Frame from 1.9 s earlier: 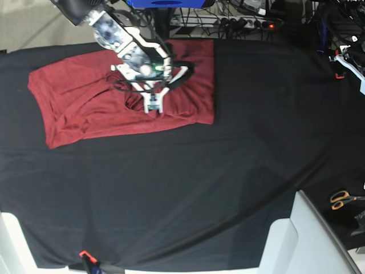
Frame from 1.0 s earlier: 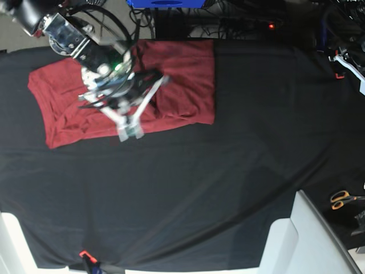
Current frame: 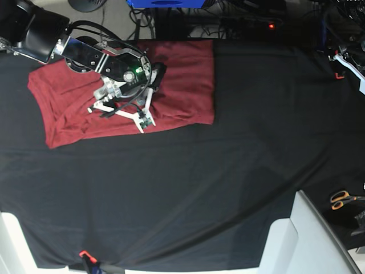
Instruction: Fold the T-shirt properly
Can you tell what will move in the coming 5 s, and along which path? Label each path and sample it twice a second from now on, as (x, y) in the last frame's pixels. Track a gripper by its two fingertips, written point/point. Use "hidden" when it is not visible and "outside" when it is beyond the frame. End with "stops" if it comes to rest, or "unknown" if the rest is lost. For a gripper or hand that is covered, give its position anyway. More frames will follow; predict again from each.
robot's left gripper: (337, 71)/(337, 71) (337, 71)/(337, 71) (334, 67)/(334, 68) (331, 70)/(331, 70) (330, 67)/(330, 67) (330, 75)/(330, 75) stops
robot's right gripper: (137, 99)/(120, 108) (127, 117)/(126, 117) (119, 131)/(118, 131) (123, 125)/(106, 134) (131, 88)/(108, 90) (144, 48)/(123, 53) (146, 49)/(125, 54) (151, 54)/(141, 57) (155, 45)/(134, 51) (146, 50)/(134, 53) (144, 51)/(143, 52)

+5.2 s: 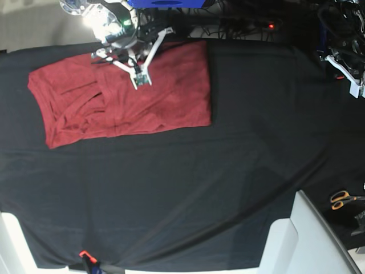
robot's right gripper: (145, 59)/(143, 59) (141, 68)/(139, 69) (150, 65)/(130, 71) (138, 66)/(117, 70) (143, 76)/(120, 80) (140, 70)/(139, 70) (143, 60)/(142, 61) (119, 82)/(119, 82) (124, 85)/(123, 85) (64, 170)/(35, 165) (29, 122)/(12, 114)

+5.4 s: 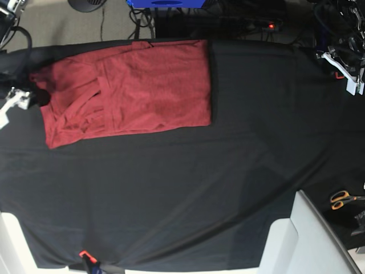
red T-shirt: (123, 92) (123, 92) (123, 92) (124, 92) (126, 91) (128, 90) (133, 89) (143, 87) (155, 87) (168, 86) (168, 86)
robot's right gripper: (46, 105)/(30, 98) (54, 108)/(37, 101) (34, 114)/(21, 103) (62, 114)/(45, 109) (76, 100)/(58, 100) (87, 99)/(72, 99) (85, 92)/(85, 92) (103, 91)/(102, 92) (131, 98)/(129, 99) (169, 94)/(168, 94) (167, 92)/(166, 92)

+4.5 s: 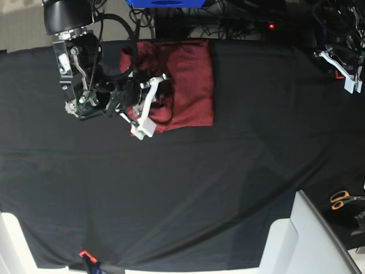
robot's right gripper: (169, 94)/(168, 94) (167, 92)/(166, 92) (178, 88)/(177, 89) (176, 95)/(175, 96) (195, 86)/(177, 93) (209, 77)/(192, 88) (217, 76)/(200, 90) (214, 93)/(193, 106) (138, 121)/(137, 121) (143, 110)/(143, 110) (152, 108)/(151, 108)

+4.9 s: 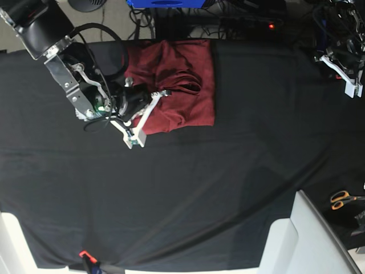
robot's left gripper: (324, 75)/(324, 75) (324, 75)/(324, 75) (318, 75)/(318, 75) (318, 76)/(318, 76) (318, 76)/(318, 76) (318, 76)/(318, 76) (318, 76)/(318, 76) (320, 73)/(320, 73) (321, 69)/(321, 69) stops
robot's right gripper: (151, 107)/(150, 107) (176, 107)/(176, 107) (197, 113)/(197, 113) (146, 103)/(146, 103) (156, 87)/(156, 87) (165, 80)/(165, 80) (189, 53)/(189, 54) (188, 63)/(188, 63) (179, 71)/(179, 71) (146, 99)/(146, 100) (131, 104)/(131, 104)

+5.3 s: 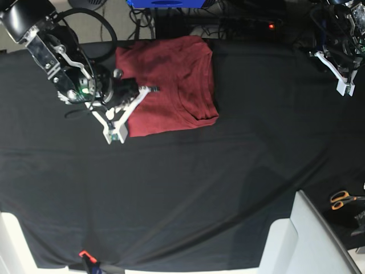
robot's left gripper: (320, 69)/(320, 69) (320, 71)/(320, 71) (321, 71)/(321, 71) (303, 65)/(303, 65) (268, 87)/(258, 82) (250, 86)/(233, 81) (235, 87)/(218, 83) (217, 89)/(198, 85) (198, 91)/(181, 89) (194, 85)/(192, 85) (214, 89)/(211, 88)
robot's right gripper: (136, 105)/(136, 105) (122, 74)/(122, 74) (131, 77)/(130, 77) (173, 106)/(173, 107) (137, 86)/(137, 87) (136, 83)/(136, 83) (134, 83)/(134, 83) (134, 83)/(134, 83) (134, 83)/(133, 83) (133, 83)/(133, 83) (131, 89)/(130, 89)

